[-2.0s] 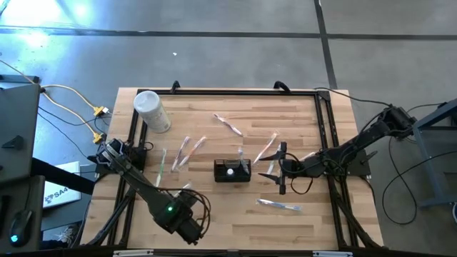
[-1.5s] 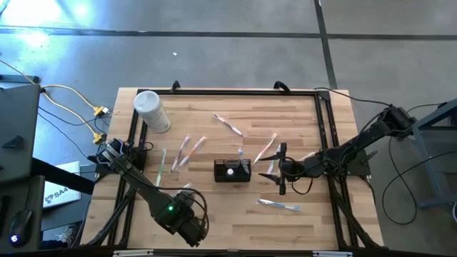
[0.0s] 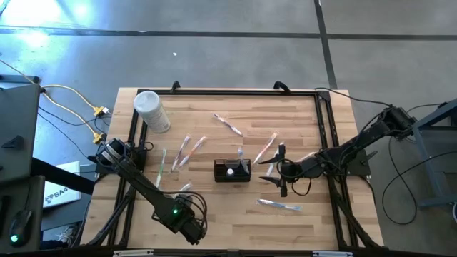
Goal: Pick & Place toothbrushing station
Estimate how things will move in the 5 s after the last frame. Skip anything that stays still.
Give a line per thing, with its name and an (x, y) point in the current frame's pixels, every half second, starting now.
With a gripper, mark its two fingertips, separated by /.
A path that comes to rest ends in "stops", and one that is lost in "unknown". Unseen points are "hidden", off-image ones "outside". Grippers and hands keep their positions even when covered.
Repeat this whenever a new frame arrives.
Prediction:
robot's left gripper: (174, 222)/(186, 226) (174, 223)/(187, 227) (175, 223)/(186, 227) (181, 217)/(185, 220) (184, 212)/(188, 215) (189, 192)/(191, 196) (220, 167)/(223, 171) (232, 168)/(234, 172) (236, 170)/(238, 173) (235, 170)/(237, 173) (234, 166)/(237, 169)

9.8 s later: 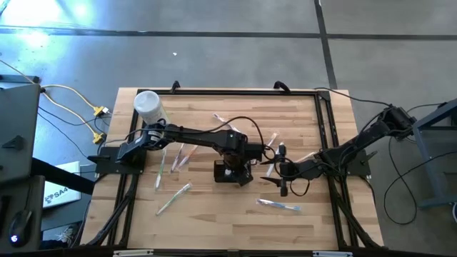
robot's left gripper: (235, 171)/(238, 176) (237, 171)/(240, 176) (234, 167)/(238, 172) (224, 163)/(228, 168) (221, 146)/(222, 153) (187, 140)/(188, 147) (179, 140)/(182, 145) (182, 142)/(186, 146) (184, 141)/(188, 145) (181, 142)/(185, 145) (180, 144)/(183, 145)

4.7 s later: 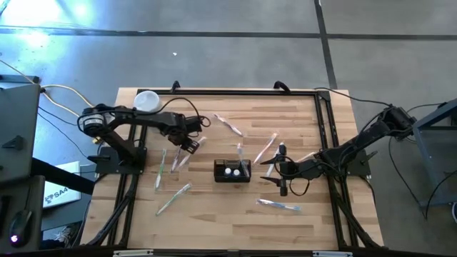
wrapped purple toothbrush: (179, 153) (178, 153) (184, 146) (199, 148) (213, 151) (219, 153) (220, 155) (218, 156) (220, 157) (221, 159) (222, 160)
robot's left gripper: (180, 143)/(184, 146) (182, 144)/(182, 144) (195, 131)/(195, 131) (209, 137)/(209, 137) (218, 144)/(218, 144) (226, 148)/(226, 148) (222, 147)/(222, 147) (219, 148)/(219, 148) (221, 151)/(221, 151) (224, 149)/(224, 150) (225, 154)/(225, 155)

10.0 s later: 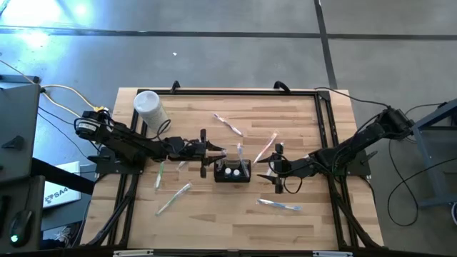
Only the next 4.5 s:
wrapped orange toothbrush: (191, 152) (191, 152) (191, 152) (191, 152) (191, 152) (191, 152) (191, 152) (189, 151) (188, 148) (188, 142)
robot's left gripper: (226, 151)/(226, 156) (226, 151)/(226, 157) (226, 144)/(226, 158) (215, 134)/(216, 149) (190, 137)/(197, 147) (189, 141)/(198, 148) (191, 142)/(199, 149) (193, 148)/(193, 148) (193, 135)/(193, 135) (192, 129)/(192, 129)

